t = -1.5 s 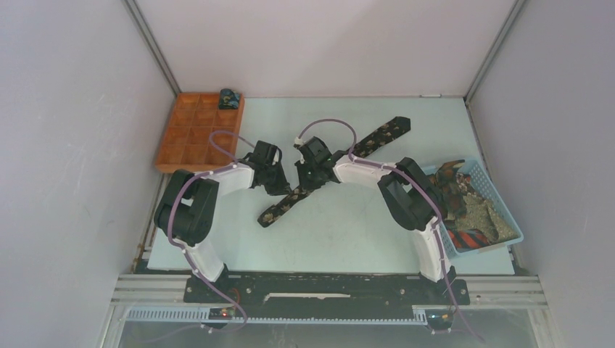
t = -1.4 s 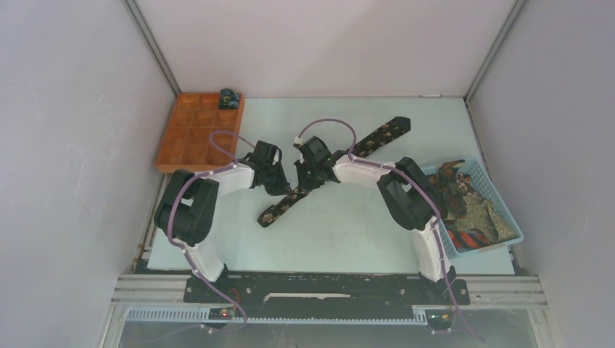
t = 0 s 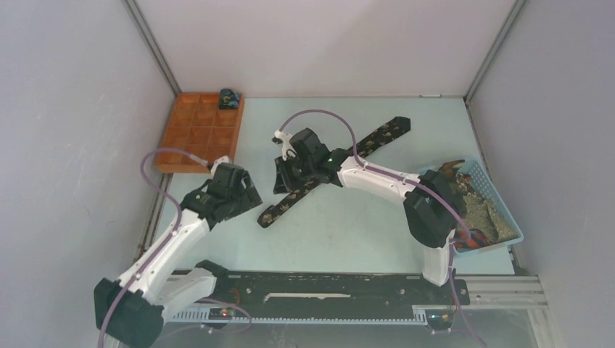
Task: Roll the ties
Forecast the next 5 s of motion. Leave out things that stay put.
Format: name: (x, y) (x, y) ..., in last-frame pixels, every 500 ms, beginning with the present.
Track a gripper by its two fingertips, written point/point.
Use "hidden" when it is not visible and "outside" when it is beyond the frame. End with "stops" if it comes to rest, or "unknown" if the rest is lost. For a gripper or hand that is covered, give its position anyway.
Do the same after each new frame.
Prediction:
robot's left gripper: (239, 208)/(259, 199) (235, 227)/(252, 216) (241, 226)/(256, 217) (250, 226)/(262, 218) (257, 226)/(266, 218) (259, 226)/(267, 219) (264, 222)/(266, 220) (262, 223)/(262, 223) (259, 226)/(259, 226) (258, 223)/(258, 223) (258, 218)/(258, 218)
robot's right gripper: (275, 192)/(275, 192) (270, 209)/(270, 209) (271, 208)/(272, 208) (274, 207)/(274, 207) (276, 211)/(277, 211) (276, 210)/(276, 210) (277, 210)/(277, 210) (273, 209)/(277, 207) (270, 214)/(273, 213) (270, 219)/(272, 219) (266, 218)/(268, 218)

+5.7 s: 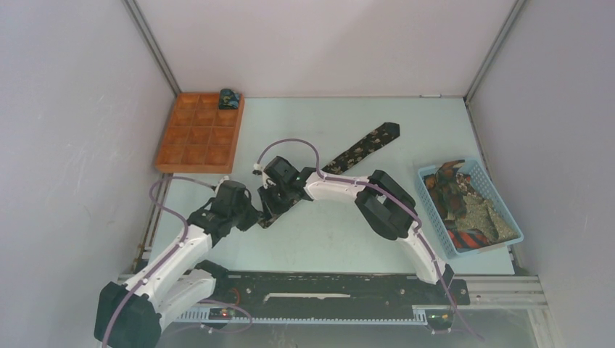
robot's left gripper: (263, 216)/(263, 216) (266, 214)/(266, 214) (268, 213)/(268, 213) (272, 212)/(272, 212) (276, 210)/(278, 209) (271, 212)/(285, 204) (265, 210)/(282, 199) (258, 209)/(272, 199) (241, 218)/(256, 207) (240, 224)/(255, 213) (245, 225)/(259, 214)
robot's right gripper: (265, 221)/(266, 220) (268, 219)/(270, 218) (279, 213)/(281, 213) (291, 215)/(293, 214) (290, 213)/(291, 212) (287, 212)/(289, 211) (282, 212)/(287, 211) (275, 208)/(280, 207) (271, 204)/(277, 202) (274, 208)/(277, 207) (277, 209)/(279, 208)

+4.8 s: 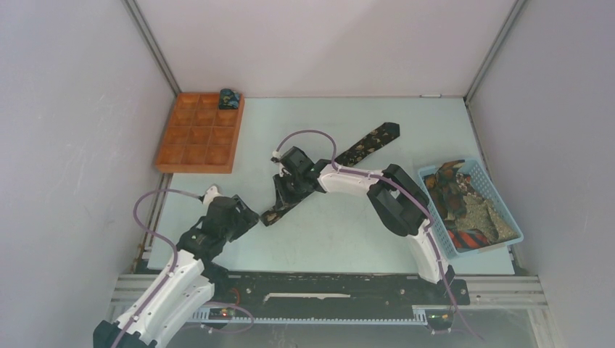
robot's left gripper: (242, 226)/(257, 215) (252, 228)/(265, 218) (259, 225)/(268, 215) (262, 224)/(269, 214) (265, 220)/(268, 216) (267, 218)/(267, 218) (264, 222)/(264, 222) (262, 224)/(262, 224) (262, 222)/(262, 222) stops
robot's right gripper: (277, 209)/(279, 208) (277, 209)/(279, 208) (277, 209)/(279, 209) (277, 209)/(279, 209) (277, 209)/(279, 209) (276, 210)/(280, 209) (273, 207)/(275, 206) (272, 213)/(272, 213) (272, 215)/(272, 215) (268, 217)/(268, 217) (265, 219)/(265, 219)

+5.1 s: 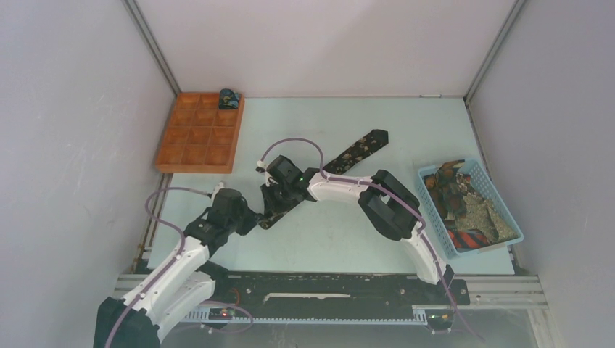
robot's left gripper: (262, 218)/(262, 218) (267, 214)/(267, 214) (272, 213)/(272, 213) (271, 214)/(279, 207) (267, 214)/(281, 203) (261, 211)/(276, 199) (246, 215)/(261, 203) (244, 224)/(258, 213) (247, 227)/(260, 216) (249, 225)/(262, 215) (252, 224)/(264, 214)
robot's right gripper: (265, 219)/(265, 219) (269, 217)/(269, 217) (276, 214)/(276, 214) (282, 208)/(282, 208) (281, 207)/(281, 207) (278, 207)/(279, 207) (270, 209)/(271, 209) (264, 210)/(265, 210) (268, 209)/(269, 209) (272, 207)/(273, 207) (279, 207)/(279, 207)

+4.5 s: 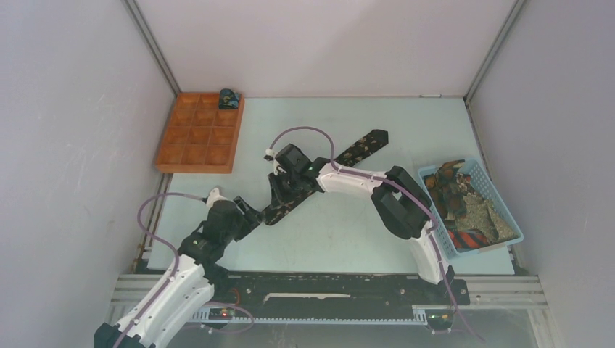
dark floral tie: (326, 177) (327, 176) (328, 176) (328, 176) (328, 176) (328, 176) (327, 177) (324, 179) (321, 182) (318, 185) (315, 186)
robot's left gripper: (249, 225)/(262, 215) (252, 223)/(265, 214) (259, 221)/(271, 212) (263, 217)/(274, 208) (265, 218)/(275, 209) (270, 217)/(278, 210) (275, 213)/(276, 213) (270, 221)/(270, 220) (267, 224)/(268, 224) (263, 224)/(264, 223) (261, 224)/(262, 223)
robot's right gripper: (273, 207)/(273, 207) (279, 207)/(279, 207) (282, 206)/(283, 206) (283, 206)/(284, 206) (283, 206)/(284, 206) (283, 206)/(284, 206) (283, 207)/(284, 206) (277, 211)/(277, 211) (273, 219)/(273, 219) (273, 220)/(273, 220) (267, 222)/(267, 222)

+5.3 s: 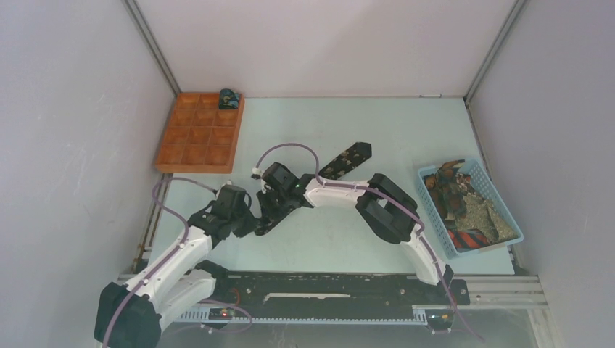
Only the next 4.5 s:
dark floral tie: (313, 187) (313, 187) (314, 187) (314, 186) (314, 186) (311, 188) (306, 191) (303, 193) stops
robot's left gripper: (258, 225)/(259, 225) (260, 224)/(261, 223) (263, 221)/(264, 221) (263, 219)/(271, 215) (262, 220)/(273, 214) (263, 218)/(265, 217) (250, 225)/(252, 224) (247, 222)/(249, 222) (251, 225)/(254, 225) (250, 221)/(263, 222)
robot's right gripper: (263, 225)/(263, 225) (263, 225)/(264, 225) (269, 223)/(269, 223) (278, 215)/(279, 215) (279, 215)/(280, 215) (275, 214)/(275, 213) (259, 226)/(259, 226) (275, 219)/(275, 219) (293, 202)/(293, 202) (300, 197)/(300, 197)

